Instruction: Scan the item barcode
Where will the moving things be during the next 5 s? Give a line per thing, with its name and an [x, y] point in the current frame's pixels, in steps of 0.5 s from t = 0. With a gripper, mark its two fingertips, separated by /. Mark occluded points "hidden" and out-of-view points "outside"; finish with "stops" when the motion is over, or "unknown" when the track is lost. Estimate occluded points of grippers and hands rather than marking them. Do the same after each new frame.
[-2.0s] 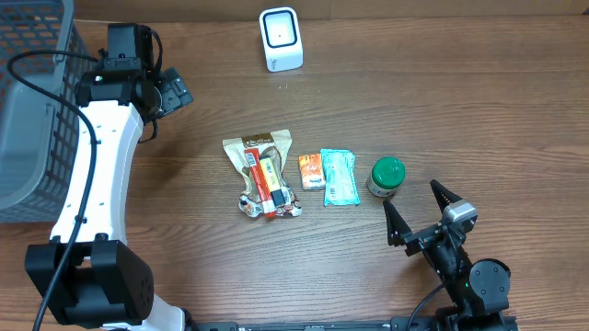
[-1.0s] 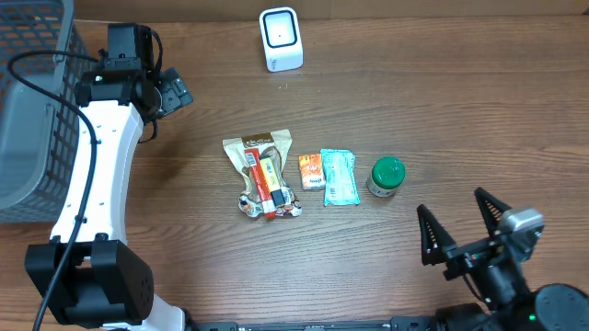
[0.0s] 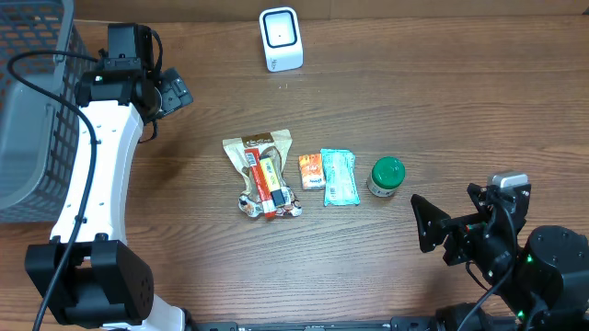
robot's right gripper: [417, 201]/[471, 188] [417, 206]/[467, 195] [415, 205]/[458, 197] [383, 172]/[410, 170] [329, 167]/[344, 162] [305, 167]/[317, 161] [302, 165]/[318, 158] [305, 167]/[323, 161] [306, 177]/[323, 171] [300, 169]/[321, 161] [300, 177]/[321, 169]

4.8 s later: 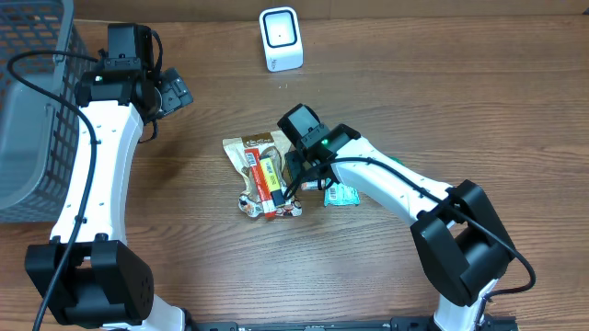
small orange packet: [312, 171] hidden [312, 172] [312, 172] hidden hidden [299, 165] [297, 165] [299, 171] stops
robot's right gripper: [298, 171]/[319, 163] [302, 178]/[320, 171] [297, 171]/[318, 164] [298, 171]/[320, 163] [301, 175]/[317, 168] [303, 172]/[304, 171] [300, 155]/[300, 155] [298, 160]/[298, 160] [297, 167]/[304, 167] [294, 167]/[308, 168] [294, 162]/[308, 163]

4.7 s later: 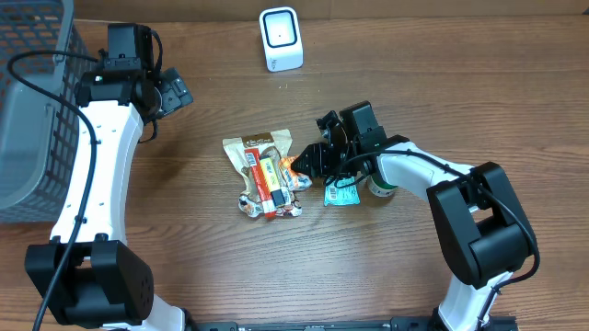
robot's right gripper: [294, 167]/[308, 168] [292, 163]/[310, 162] [288, 179]/[310, 168] [293, 175]/[315, 164] [293, 175]/[313, 165] [293, 179]/[312, 170] [295, 182]/[308, 176] [291, 173]/[307, 169] [292, 166]/[310, 161] [288, 173]/[305, 164] [295, 180]/[311, 171]

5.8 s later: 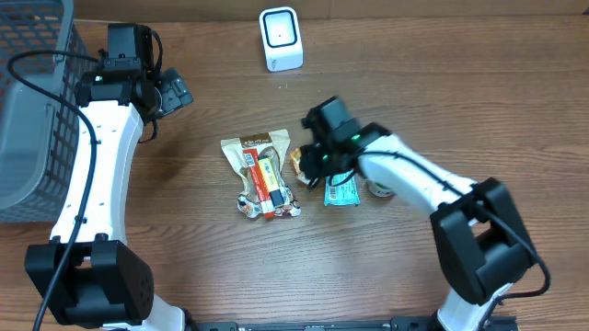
small orange packet: [303, 165] [300, 158] [302, 167] [304, 168] [304, 167] [297, 170] [294, 173] hidden hidden [301, 151] [297, 158]
robot's right gripper: [305, 167]/[307, 166] [301, 156]/[302, 156] [304, 166]/[305, 166] [304, 168]/[312, 169] [303, 162]/[313, 162] [314, 156]/[333, 155] [284, 175]/[302, 166] [291, 169]/[306, 162] [290, 174]/[303, 167] [301, 164]/[301, 164] [297, 149]/[297, 149]

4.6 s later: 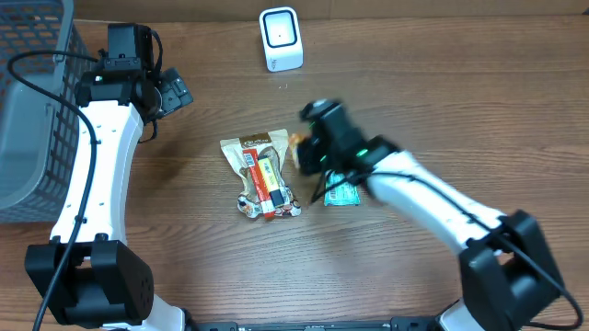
small orange packet: [301, 151] [296, 160] [294, 164] [292, 166] [291, 166] hidden hidden hidden [306, 151] [298, 158] [301, 167]
robot's right gripper: [304, 152]/[304, 152] [296, 156]/[296, 156] [294, 164]/[295, 164] [293, 164]/[303, 166] [305, 156]/[320, 157] [284, 151]/[305, 142] [285, 161]/[305, 153] [296, 162]/[296, 162] [309, 141]/[309, 141] [301, 152]/[301, 152] [307, 164]/[307, 164]

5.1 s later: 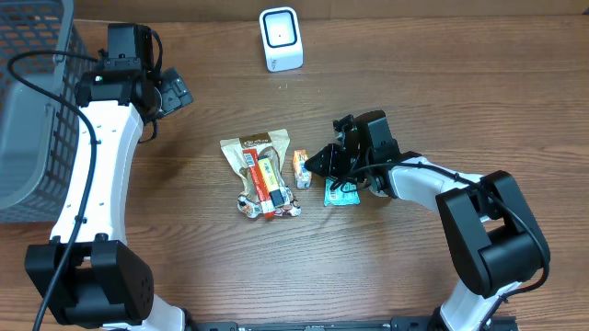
robot's right gripper: [307, 164]/[310, 165] [305, 154]/[320, 157] [305, 146]/[336, 143] [292, 173]/[323, 163] [296, 177]/[323, 168] [301, 174]/[314, 170] [291, 170]/[315, 162] [285, 163]/[314, 152] [312, 150]/[344, 143] [341, 136]/[388, 132] [343, 142]/[390, 138]

